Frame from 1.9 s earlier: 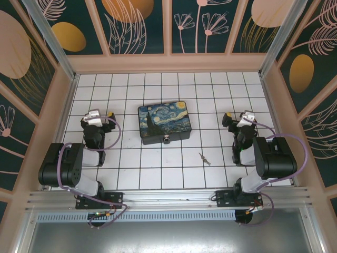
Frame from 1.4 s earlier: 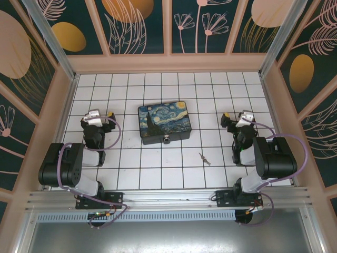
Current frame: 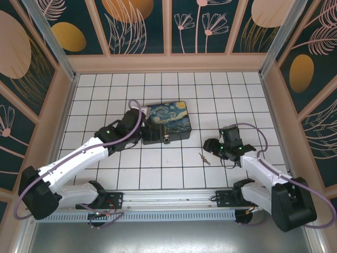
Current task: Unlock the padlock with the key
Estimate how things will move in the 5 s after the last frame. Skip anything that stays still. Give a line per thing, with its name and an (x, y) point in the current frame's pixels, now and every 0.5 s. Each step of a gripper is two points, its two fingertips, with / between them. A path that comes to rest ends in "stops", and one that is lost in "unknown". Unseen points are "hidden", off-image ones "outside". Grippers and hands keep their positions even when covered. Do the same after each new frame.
small keys on a ring: (204, 159) (204, 159) (204, 159) (204, 159) (204, 159) (201, 158) (190, 147) (182, 142) (175, 138) stops
robot's left gripper: (143, 128)/(161, 129) (170, 145)/(185, 146) (173, 148)/(187, 148) (167, 143)/(182, 142) (163, 140)/(178, 139) (162, 140)/(177, 138) (163, 128)/(174, 127) (173, 129)/(177, 128) (174, 131)/(176, 131) stops
robot's right gripper: (205, 146)/(214, 150) (202, 150)/(209, 153) (197, 154)/(203, 156) (198, 156)/(202, 158) (200, 157)/(202, 158) (200, 156)/(200, 156) (193, 146)/(194, 146) (181, 135)/(181, 135) (176, 135)/(176, 135) stops

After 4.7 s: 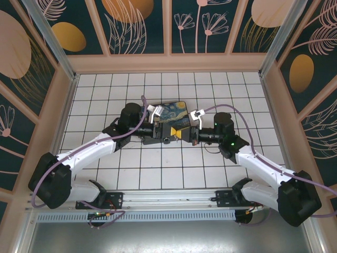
small keys on a ring: (175, 137) (175, 136) (175, 134) (175, 132) (174, 131) (174, 131) (174, 131) (174, 130) (174, 131) (196, 123) (201, 122)
robot's left gripper: (174, 132)/(175, 132) (174, 132)/(175, 132) (174, 132)/(174, 132) (173, 128)/(173, 127) (172, 125)/(173, 125) (172, 125)/(172, 125) (172, 125)/(172, 125) (172, 125)/(172, 125) (171, 126)/(173, 124) (157, 142)/(170, 140) (161, 146)/(174, 145)
robot's right gripper: (176, 133)/(177, 133) (177, 134)/(177, 134) (178, 134)/(180, 134) (179, 129)/(180, 129) (176, 130)/(176, 130) (175, 129)/(176, 129) (175, 128)/(175, 128) (175, 127)/(175, 127) (175, 127)/(175, 127) (197, 121)/(197, 121) (202, 119)/(202, 119)

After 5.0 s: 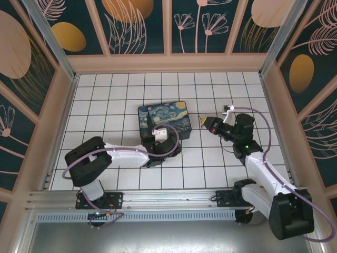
black box with Starry Night lid: (165, 123) (165, 123) (165, 123) (164, 122) (166, 125) (176, 131) stops
small keys on a ring: (201, 122) (201, 123) (202, 122) (203, 122) (203, 116) (206, 115) (194, 130) (182, 146) (180, 146) (182, 139) (180, 140)
robot's left gripper: (161, 146)/(174, 145) (164, 142)/(172, 141) (163, 142)/(171, 141) (162, 142)/(168, 141) (163, 142)/(168, 141) (171, 126)/(178, 125) (163, 112)/(177, 110) (153, 97)/(165, 96) (161, 109)/(171, 108) (161, 111)/(169, 110) (156, 101)/(166, 99)
robot's right gripper: (202, 119)/(202, 119) (202, 120)/(202, 120) (203, 119)/(203, 119) (204, 120)/(204, 120) (204, 114)/(204, 114) (207, 112)/(207, 112) (206, 118)/(206, 118) (182, 145)/(182, 145) (180, 141)/(180, 141) (183, 135)/(183, 135) (183, 139)/(183, 139)

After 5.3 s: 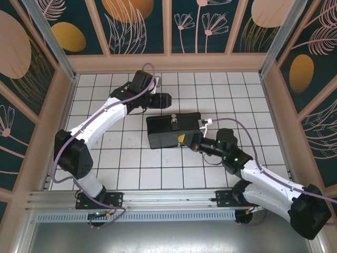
small keys on a ring: (179, 141) (179, 139) (179, 137) (178, 137) (178, 137) (178, 136) (178, 136) (178, 135) (179, 132) (181, 128) (181, 128)
robot's left gripper: (157, 101)/(169, 101) (156, 104)/(169, 106) (158, 106)/(171, 107) (158, 110)/(171, 111) (159, 109)/(171, 110) (159, 110)/(171, 111) (160, 110)/(172, 111) (160, 112)/(172, 113) (161, 118)/(171, 119) (161, 117)/(172, 118) (158, 109)/(169, 109)
robot's right gripper: (179, 138)/(180, 138) (180, 136)/(180, 136) (180, 134)/(180, 134) (180, 133)/(180, 133) (180, 135)/(180, 135) (180, 134)/(180, 134) (180, 132)/(180, 132) (180, 132)/(180, 132) (182, 130)/(182, 130) (181, 123)/(182, 124) (191, 124)/(193, 128)

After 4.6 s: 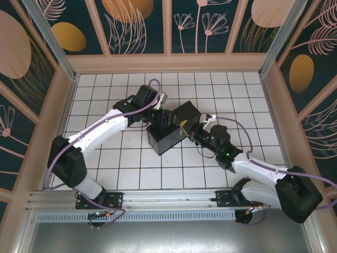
robot's left gripper: (162, 117)/(173, 119) (157, 106)/(168, 106) (159, 104)/(171, 104) (160, 105)/(171, 105) (161, 105)/(172, 105) (162, 106)/(172, 106) (162, 106)/(172, 106) (162, 106)/(172, 106) (163, 109)/(172, 109) (163, 107)/(173, 107) (158, 99)/(170, 99)
robot's right gripper: (182, 123)/(182, 125) (190, 123)/(194, 125) (182, 135)/(187, 130) (181, 133)/(186, 127) (181, 132)/(185, 126) (180, 128)/(184, 124) (181, 128)/(184, 124) (182, 127)/(184, 125) (181, 126)/(181, 126) (185, 124)/(185, 124) (188, 123)/(195, 122)

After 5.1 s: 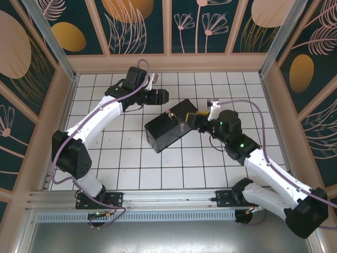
small keys on a ring: (182, 126) hidden hidden hidden (180, 128) (179, 128) (177, 128) (174, 127) stops
robot's left gripper: (156, 98)/(167, 98) (145, 110)/(158, 110) (146, 115)/(158, 114) (149, 118)/(159, 118) (149, 119)/(159, 119) (150, 119)/(159, 119) (151, 121)/(160, 120) stops
robot's right gripper: (188, 115)/(196, 114) (173, 118)/(183, 114) (176, 123)/(186, 120) (175, 120)/(182, 117) (174, 123)/(182, 119) (176, 122)/(181, 120) (176, 120)/(181, 121) (174, 119)/(177, 120) (169, 114)/(177, 116) (171, 117)/(180, 119) (173, 118)/(178, 119)

